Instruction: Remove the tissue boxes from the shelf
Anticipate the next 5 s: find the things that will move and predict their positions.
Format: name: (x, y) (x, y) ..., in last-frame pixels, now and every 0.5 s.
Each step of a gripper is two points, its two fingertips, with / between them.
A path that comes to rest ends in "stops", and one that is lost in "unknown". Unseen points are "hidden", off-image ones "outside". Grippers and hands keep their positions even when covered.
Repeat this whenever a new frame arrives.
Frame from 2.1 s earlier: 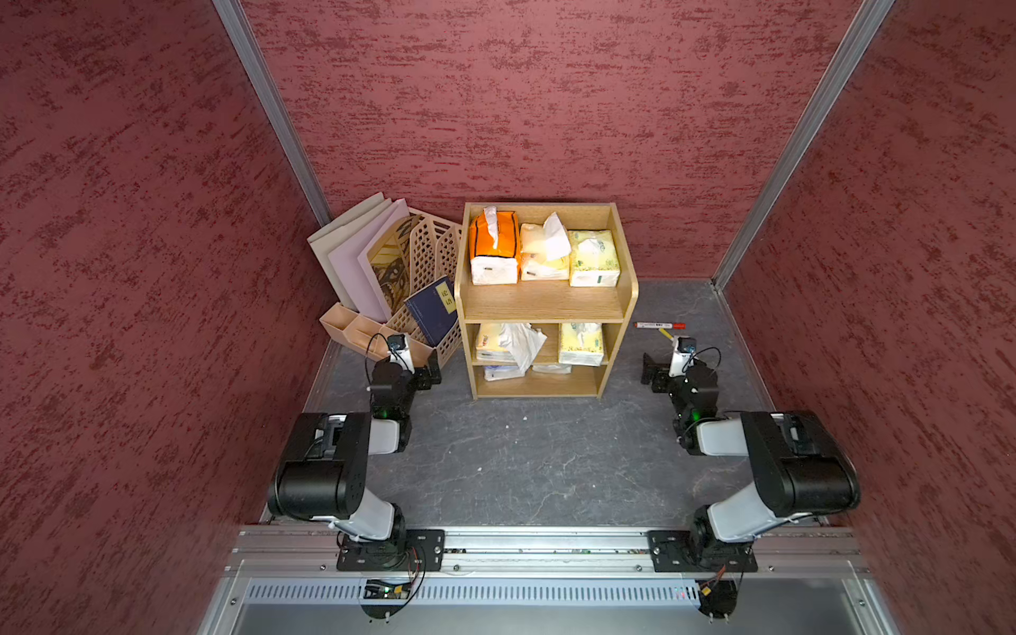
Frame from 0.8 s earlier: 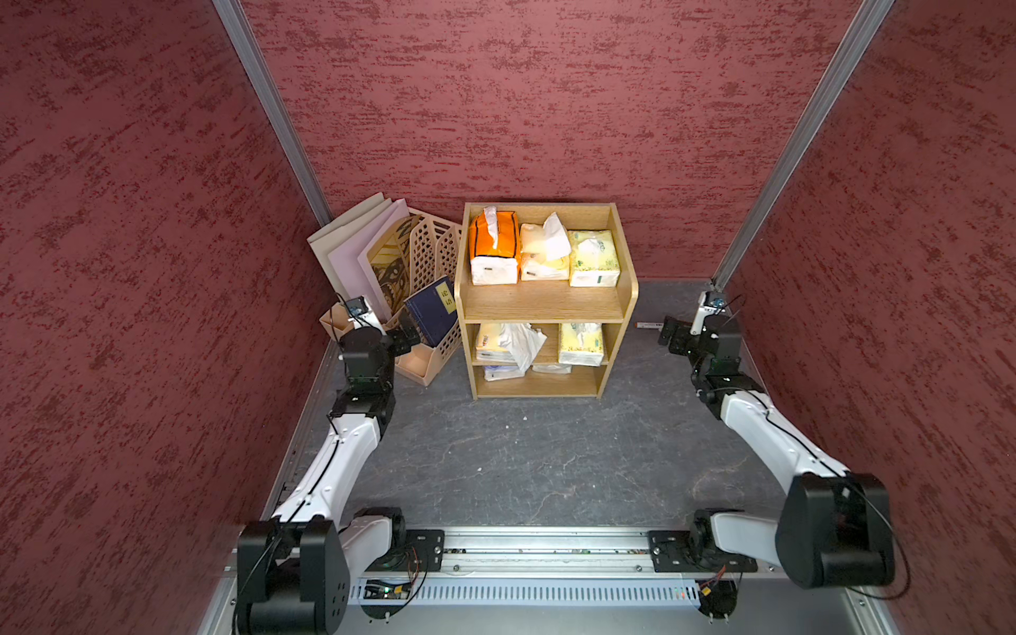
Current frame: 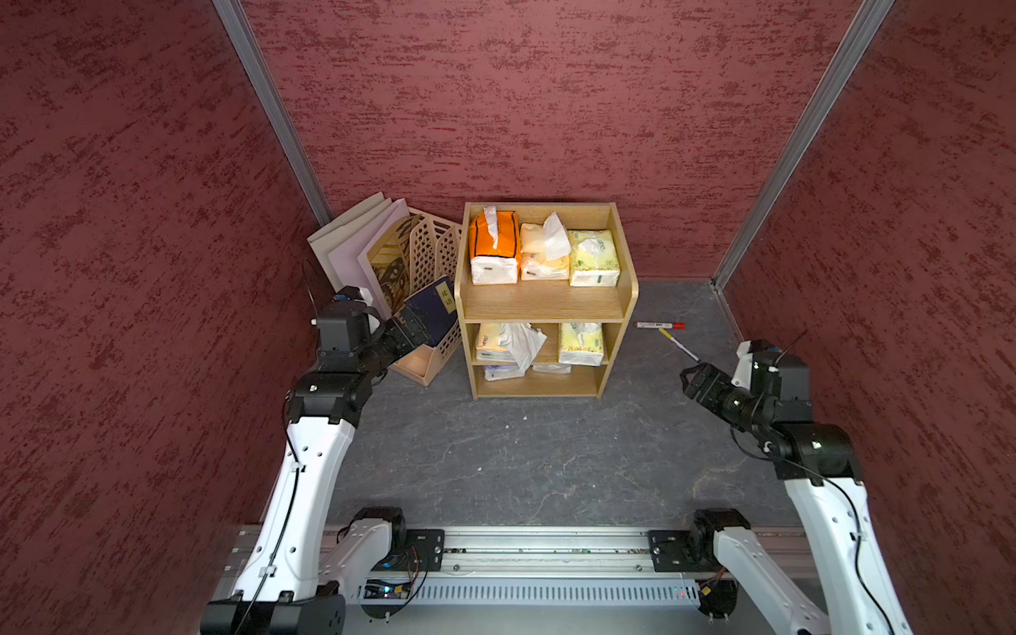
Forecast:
orange tissue pack: (495, 248) (495, 248) (495, 248) (495, 248) (495, 248) (495, 248) (494, 250) (497, 264) (498, 276) stops
robot's left gripper: (392, 338)/(427, 315) (423, 310)/(459, 293) (431, 301)/(468, 286) (440, 297)/(477, 281) (443, 299)/(481, 284) (438, 301)/(476, 286) (431, 302)/(470, 287) (428, 307)/(467, 292) (429, 310)/(467, 293) (431, 315)/(468, 298) (420, 317)/(459, 301)
robot's right gripper: (680, 373)/(712, 393) (641, 384)/(669, 396) (555, 338)/(585, 339) (514, 270)/(547, 273) (518, 241)/(546, 248) (504, 251)/(529, 259) (506, 250)/(519, 255) (513, 258)/(513, 258) (527, 271)/(540, 274) (510, 280)/(529, 284) (511, 288)/(511, 288)

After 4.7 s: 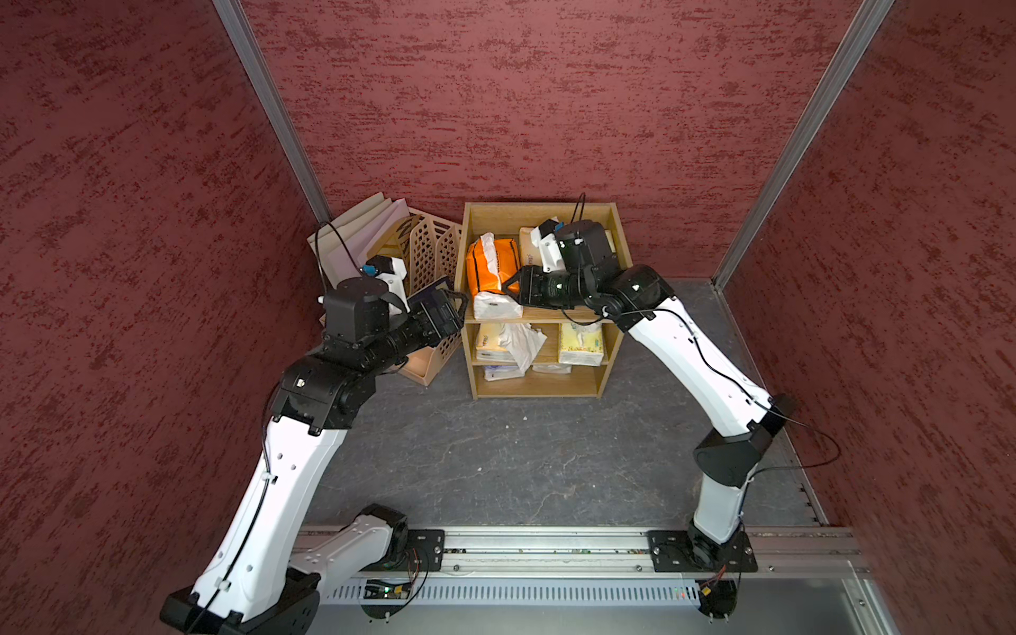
orange tissue pack: (494, 278) (496, 284) (513, 343) (514, 430) (504, 451) (494, 455) (486, 459) stops
robot's left gripper: (429, 315)/(467, 298) (410, 318)/(450, 300) (401, 326)/(439, 304) (409, 342)/(444, 320) (398, 347)/(437, 326) (398, 351)/(437, 331) (408, 356)/(440, 330) (401, 352)/(434, 325) (408, 352)/(441, 325) (416, 334)/(451, 311) (447, 318)/(483, 300)
robot's right gripper: (505, 287)/(519, 289) (514, 290)/(514, 290) (540, 338)/(540, 338) (539, 431)/(539, 431) (509, 452)/(509, 452) (498, 458)/(514, 447) (513, 488)/(532, 476) (486, 494)/(509, 480) (527, 480)/(550, 468) (544, 406)/(569, 397) (556, 284)/(584, 287)

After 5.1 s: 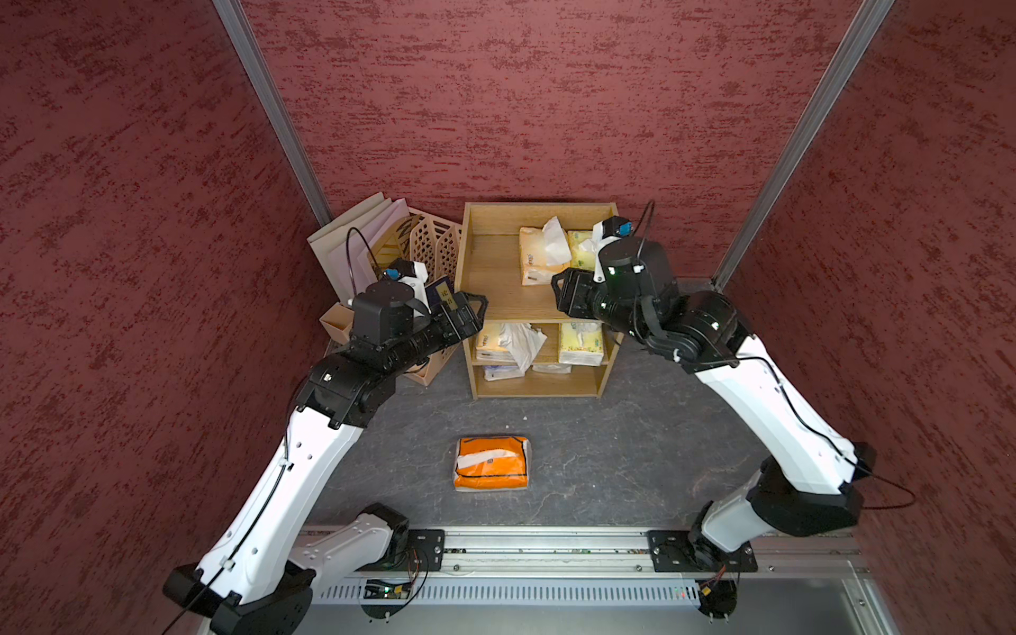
peach tissue pack: (544, 256) (544, 256) (543, 254) (541, 252) (519, 278) stops
robot's left gripper: (449, 317)/(486, 300) (441, 312)/(481, 297) (439, 307)/(481, 296) (435, 307)/(477, 297) (435, 310)/(477, 299) (435, 312)/(477, 301) (429, 314)/(471, 303) (423, 318)/(466, 306) stops
robot's right gripper: (556, 279)/(583, 283) (538, 257)/(565, 262) (525, 264)/(551, 269) (534, 265)/(536, 265) (514, 289)/(515, 289) (528, 283)/(553, 280) (527, 290)/(548, 290) (519, 290)/(538, 290) (523, 288)/(546, 287) (533, 288)/(558, 286) (527, 293)/(538, 292)

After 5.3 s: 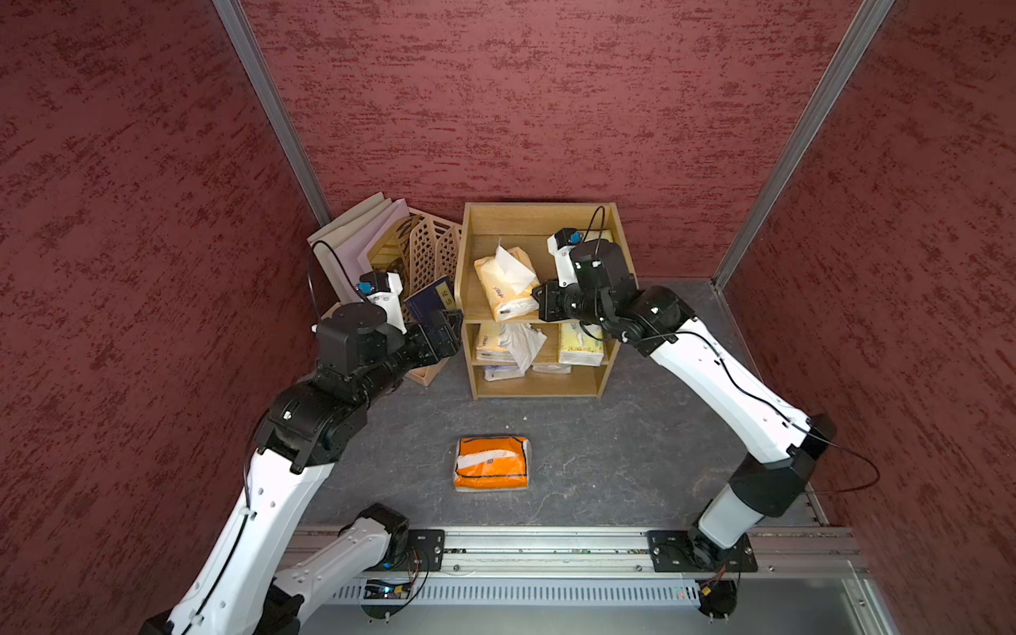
peach tissue pack: (508, 283) (536, 305) (572, 411) (583, 459) (580, 466) (576, 473) (570, 470) (564, 465) (562, 455) stops
robot's left gripper: (418, 325)/(461, 314) (413, 330)/(455, 318) (415, 350)/(452, 329) (419, 383)/(454, 357) (417, 400)/(452, 372) (412, 368)/(450, 344) (413, 351)/(446, 329) (417, 336)/(448, 314) (417, 334)/(447, 311) (417, 337)/(447, 315) (414, 345)/(445, 323)
robot's right gripper: (537, 290)/(537, 290) (569, 309)/(569, 309) (604, 411)/(604, 411) (606, 455)/(606, 455) (597, 463)/(606, 461) (602, 438)/(617, 439) (616, 479)/(635, 486) (590, 457)/(609, 464) (593, 415)/(611, 422) (549, 435)/(568, 437) (537, 446)/(556, 443)

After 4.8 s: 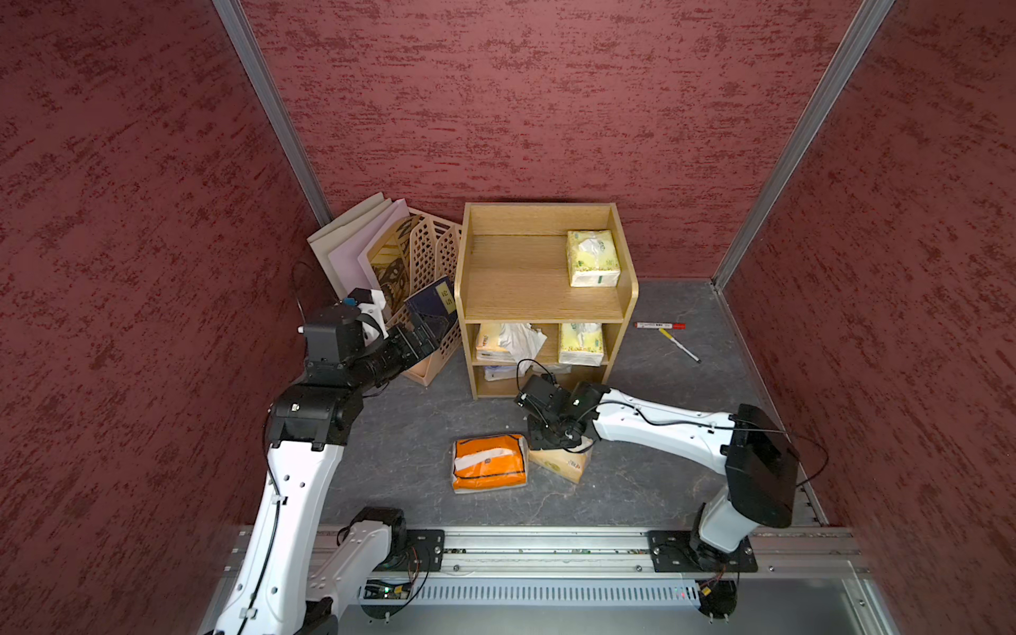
peach tissue pack: (562, 451) (562, 455) (564, 459) (565, 460) (561, 459) (543, 447) stops
robot's left gripper: (415, 343)/(446, 321) (415, 346)/(444, 322) (415, 345)/(444, 321) (417, 346)/(446, 322) (418, 346)/(447, 322) (424, 340)/(454, 317) (445, 320)/(477, 304) stops
robot's right gripper: (532, 438)/(552, 437) (551, 468)/(570, 465) (574, 477)/(591, 475) (613, 480)/(623, 482) (591, 459)/(603, 462) (573, 430)/(588, 433) (570, 388)/(589, 387) (551, 278)/(576, 277) (569, 281)/(596, 278) (568, 265)/(597, 261) (569, 268)/(592, 264)

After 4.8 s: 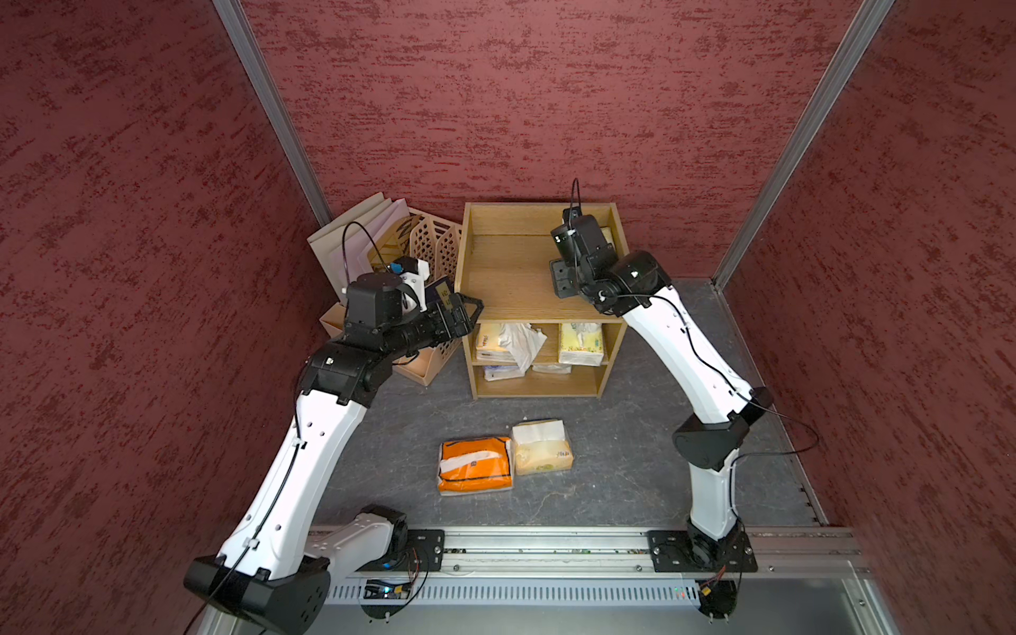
yellow floral tissue pack: (592, 256) (591, 254) (578, 272) (570, 283) (569, 283) (568, 283) (570, 291) (581, 351) (601, 408) (613, 449) (610, 454)
robot's left gripper: (447, 316)/(482, 305) (444, 311)/(480, 300) (444, 310)/(480, 299) (442, 314)/(478, 302) (440, 320)/(476, 308) (440, 322)/(475, 310) (434, 322)/(470, 309) (415, 323)/(449, 305) (413, 327)/(445, 307) (416, 332)/(446, 309) (418, 334)/(448, 311)
robot's right gripper: (565, 269)/(593, 263) (582, 264)/(584, 264) (572, 282)/(574, 281) (565, 294)/(589, 289) (559, 301)/(584, 295) (567, 299)/(575, 297) (574, 302)/(574, 301) (592, 368)/(593, 368) (612, 443)/(612, 443) (617, 457)/(618, 457) (604, 453)/(627, 448)

